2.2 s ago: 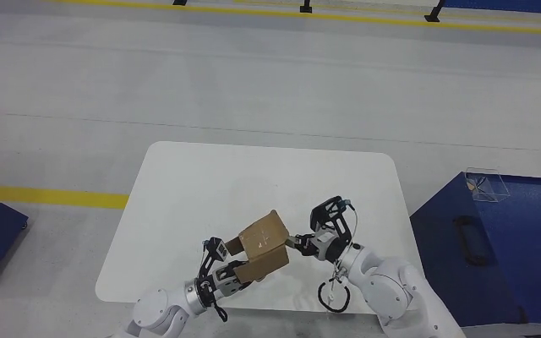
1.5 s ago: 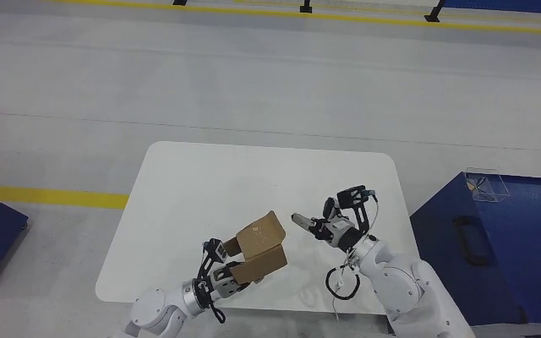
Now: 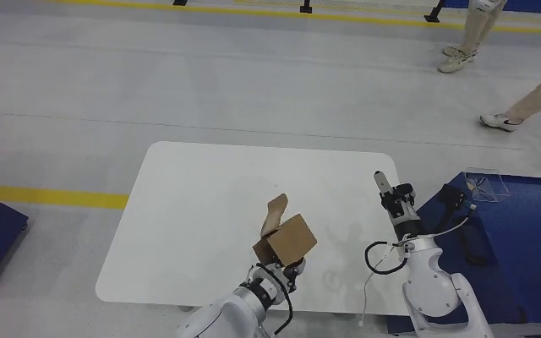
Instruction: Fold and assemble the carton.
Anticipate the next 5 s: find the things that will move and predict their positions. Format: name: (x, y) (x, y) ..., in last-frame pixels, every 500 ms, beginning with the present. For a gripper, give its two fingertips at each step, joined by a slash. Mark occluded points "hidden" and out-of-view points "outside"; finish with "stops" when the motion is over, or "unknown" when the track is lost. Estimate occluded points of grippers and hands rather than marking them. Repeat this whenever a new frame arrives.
brown cardboard carton: (284, 237) (277, 239) (269, 241) (265, 243) stops
robot's left gripper: (299, 255)/(298, 254) (284, 258)/(284, 257) (282, 254)/(274, 249) (322, 248)/(287, 203) (285, 265)/(261, 221) (276, 266)/(262, 221) (251, 291)/(272, 247) (244, 292)/(263, 247) (242, 288)/(262, 244) (244, 286)/(266, 243) (241, 281)/(262, 238)
robot's right gripper: (376, 173)/(398, 187) (376, 173)/(398, 187) (376, 173)/(398, 187) (376, 173)/(398, 187) (376, 173)/(398, 187) (341, 181)/(371, 194) (277, 220)/(315, 212) (270, 229)/(307, 219) (268, 233)/(305, 221) stops

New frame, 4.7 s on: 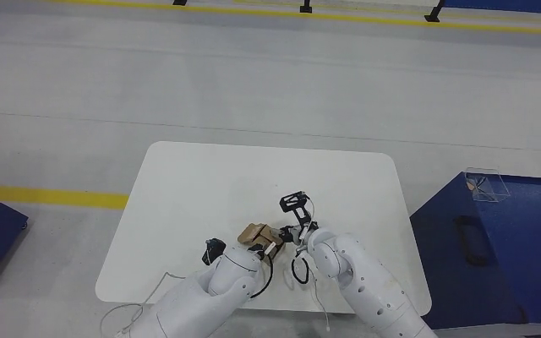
brown cardboard carton: (264, 242) (264, 242) (264, 242) (265, 243) (260, 240) (253, 237) stops
robot's left gripper: (244, 283)/(265, 239) (243, 284)/(265, 241) (252, 273)/(272, 229) (250, 260)/(261, 213) (250, 260)/(261, 213) (250, 259)/(261, 213) (248, 253)/(247, 212) (239, 258)/(231, 226) (241, 260)/(229, 228) (242, 255)/(226, 223) (232, 250)/(213, 222)
robot's right gripper: (269, 232)/(307, 218) (270, 229)/(308, 214) (274, 223)/(312, 205) (291, 245)/(326, 223) (277, 234)/(313, 216) (278, 215)/(316, 204) (275, 209)/(314, 197) (262, 221)/(302, 200) (256, 227)/(295, 205) (255, 228)/(293, 206) (254, 231)/(292, 208)

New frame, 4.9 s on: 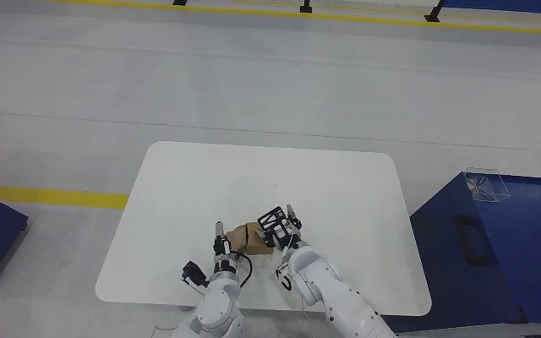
brown cardboard carton: (252, 239) (255, 238) (260, 237) (265, 235) (262, 235) (251, 235) stops
robot's left gripper: (235, 251)/(217, 222) (226, 242)/(202, 219) (244, 241)/(227, 217) (257, 247)/(246, 218) (246, 249)/(246, 222) (246, 249)/(246, 222) (228, 252)/(240, 219) (224, 257)/(237, 222) (217, 257)/(232, 220) (224, 255)/(238, 224) (230, 250)/(240, 224)
robot's right gripper: (254, 231)/(292, 208) (254, 233)/(291, 209) (270, 224)/(309, 206) (291, 211)/(332, 201) (275, 236)/(311, 217) (254, 225)/(290, 205) (260, 210)/(299, 195) (254, 209)/(293, 193) (245, 214)/(284, 198) (249, 207)/(289, 194) (251, 210)/(290, 196)

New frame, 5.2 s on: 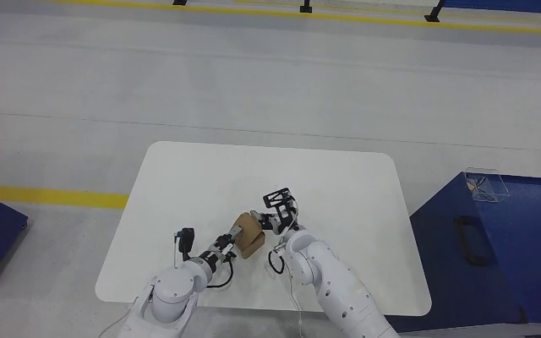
robot's left gripper: (230, 250)/(240, 225) (233, 247)/(240, 227) (234, 246)/(241, 229) (235, 247)/(242, 229) (235, 247)/(242, 229) (234, 247)/(241, 230) (234, 247)/(242, 230) (234, 246)/(242, 228) (224, 245)/(235, 215) (213, 234)/(225, 211) (218, 221)/(263, 249)
robot's right gripper: (249, 213)/(288, 198) (246, 218)/(285, 202) (248, 217)/(287, 201) (248, 217)/(287, 202) (247, 218)/(285, 202) (247, 218)/(285, 203) (246, 210)/(285, 197) (245, 222)/(283, 205) (247, 221)/(284, 205) (259, 201)/(297, 191) (259, 201)/(297, 191)

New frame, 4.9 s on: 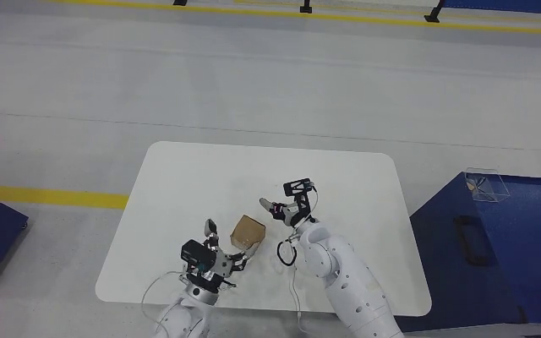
brown cardboard carton: (248, 235) (248, 235) (248, 235) (267, 215) (267, 215) (261, 217) (242, 227) (237, 230) (232, 232) (227, 235) (227, 237)
robot's left gripper: (214, 218)/(261, 243) (219, 231)/(257, 259) (228, 229)/(260, 251) (249, 235)/(249, 236) (236, 225)/(261, 237) (228, 227)/(270, 247) (226, 230)/(268, 250) (221, 232)/(264, 258) (197, 227)/(235, 258) (201, 227)/(237, 255) (205, 227)/(239, 255)
robot's right gripper: (259, 201)/(297, 191) (259, 201)/(297, 191) (259, 201)/(297, 191) (271, 191)/(309, 186) (283, 193)/(321, 191) (267, 204)/(304, 197) (246, 213)/(282, 198) (228, 216)/(263, 195) (237, 203)/(274, 190) (239, 208)/(275, 193) (225, 223)/(259, 200)

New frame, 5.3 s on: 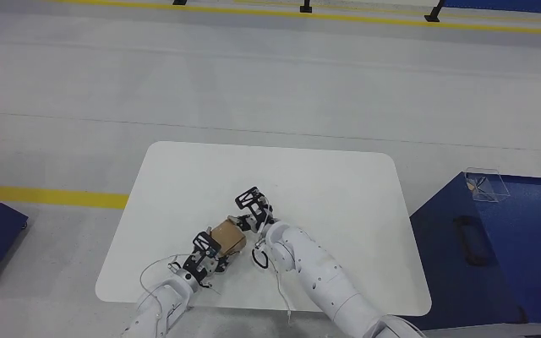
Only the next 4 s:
brown cardboard carton: (227, 238) (238, 242) (266, 255) (256, 247) (252, 244) (251, 244) (252, 243) stops
robot's left gripper: (210, 229)/(240, 255) (224, 234)/(249, 255) (251, 252)/(272, 258) (235, 250)/(264, 251) (242, 229)/(274, 254) (266, 242)/(266, 242) (264, 241)/(265, 241) (261, 241)/(262, 241) unknown
robot's right gripper: (227, 219)/(261, 197) (244, 196)/(281, 183) (271, 180)/(311, 175) (268, 187)/(308, 180) stops

